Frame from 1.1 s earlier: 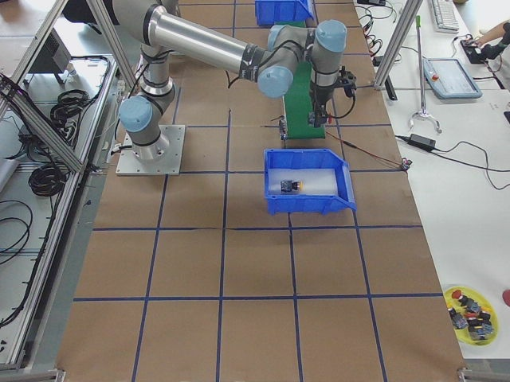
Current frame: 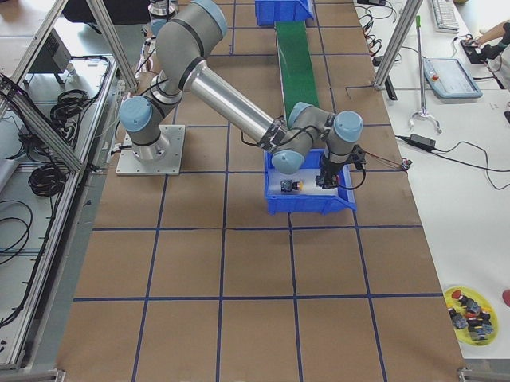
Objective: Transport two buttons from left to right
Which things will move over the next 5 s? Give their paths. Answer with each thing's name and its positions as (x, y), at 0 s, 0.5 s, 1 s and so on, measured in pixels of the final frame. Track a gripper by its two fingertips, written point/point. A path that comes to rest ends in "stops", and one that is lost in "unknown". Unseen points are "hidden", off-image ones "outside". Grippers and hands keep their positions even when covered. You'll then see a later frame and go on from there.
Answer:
robot's right gripper: (323, 180)/(326, 189) (320, 183)/(322, 192) (321, 179)/(323, 191) (326, 165)/(331, 186) (325, 136)/(331, 158) (318, 84)/(324, 103) (294, 51)/(294, 69) (273, 53)/(273, 70) stops

